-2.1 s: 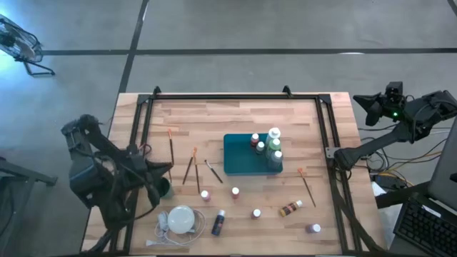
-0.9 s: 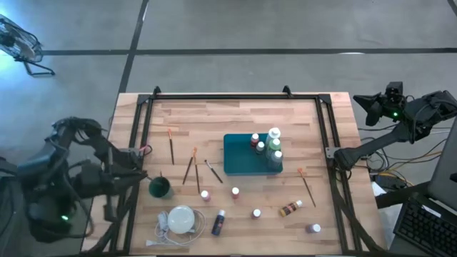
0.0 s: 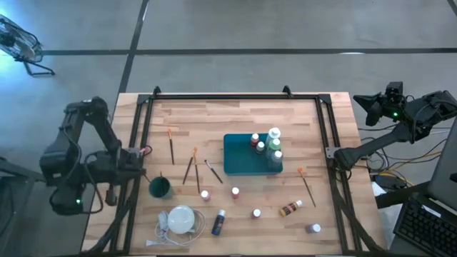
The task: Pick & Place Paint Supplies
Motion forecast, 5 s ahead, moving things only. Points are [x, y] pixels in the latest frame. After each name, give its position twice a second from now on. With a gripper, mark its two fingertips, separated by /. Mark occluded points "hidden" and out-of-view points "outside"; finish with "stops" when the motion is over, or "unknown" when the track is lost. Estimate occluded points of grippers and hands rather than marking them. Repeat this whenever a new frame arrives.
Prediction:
small orange-tipped paintbrush: [149, 179] [156, 184] [161, 183] stops
robot's left gripper: [147, 169]/[147, 169] [154, 180]/[154, 180] [157, 178]/[157, 178] [160, 174]/[160, 175] [160, 176]/[160, 177] [162, 181]/[162, 182] [162, 182]/[162, 183] [162, 181]/[162, 183] [162, 179]/[163, 186] [157, 174]/[158, 182] [152, 167]/[152, 175]

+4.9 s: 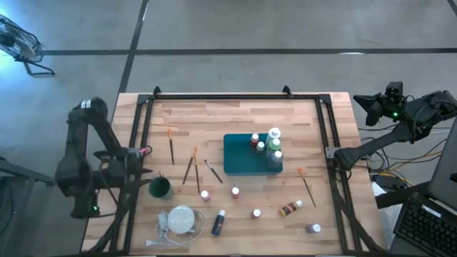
robot's left gripper: [153, 171]/[153, 180] [152, 141]/[153, 148] [190, 123]/[194, 129] [185, 112]/[190, 113] [170, 119]/[177, 119] [166, 121]/[173, 121] [166, 131]/[172, 130] [164, 132]/[171, 131] [166, 131]/[173, 130] [166, 132]/[172, 131] [167, 131]/[167, 131]

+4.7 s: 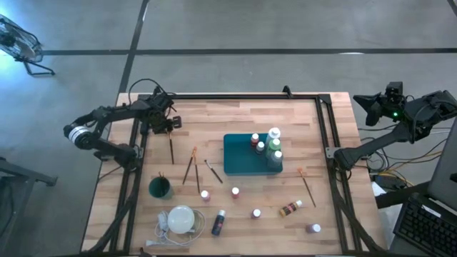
dark paintbrush with orange bristles: [171, 146] [174, 141] [176, 135] [167, 133] [165, 143] [168, 157] [172, 168] [153, 162] [153, 168] [158, 177] [162, 182]
robot's left gripper: [166, 132]/[170, 131] [168, 130]/[168, 130] [179, 117]/[179, 117] [172, 113]/[172, 113] [167, 135]/[167, 135] [179, 149]/[179, 149] [173, 160]/[173, 160] [149, 158]/[149, 158] [150, 167]/[150, 167] [156, 173]/[156, 173] [160, 176]/[160, 176]

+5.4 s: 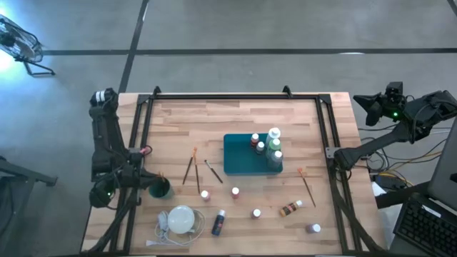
robot's left gripper: [162, 178]/[162, 178] [164, 180]/[164, 180] [164, 179]/[164, 181] [162, 173]/[161, 178] [159, 151]/[159, 157] [184, 138]/[185, 144] [185, 132]/[191, 138] [181, 134]/[190, 138] [184, 134]/[192, 138] [186, 136]/[194, 140] [187, 136]/[195, 140]

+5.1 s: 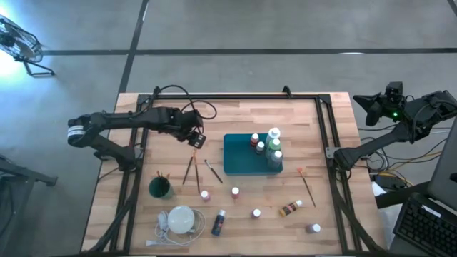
robot's left gripper: [188, 136]/[195, 140] [187, 137]/[195, 141] [186, 138]/[194, 142] [186, 138]/[194, 142] [186, 138]/[194, 142] [186, 138]/[194, 143] [185, 140]/[193, 144] [186, 141]/[193, 145] [186, 139]/[193, 143] [190, 141]/[197, 146] [191, 145]/[198, 149]

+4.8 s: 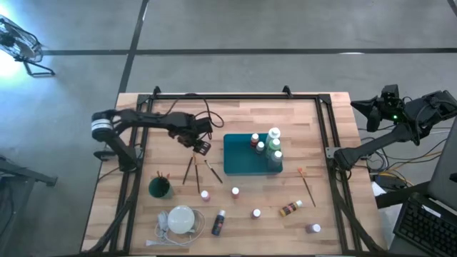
long paintbrush with orange bristles: [189, 166] [189, 166] [189, 166] [189, 166] [192, 154] [192, 140] [189, 130] [179, 143] [169, 155] [159, 164] [158, 172]
robot's left gripper: [190, 144]/[197, 148] [191, 146]/[198, 150] [194, 146]/[198, 148] [196, 147]/[196, 147] [201, 133]/[201, 133] [199, 110]/[199, 110] [195, 109]/[195, 109] [184, 122]/[184, 122] [171, 140]/[171, 140] [157, 151]/[157, 151] [157, 160]/[157, 160]

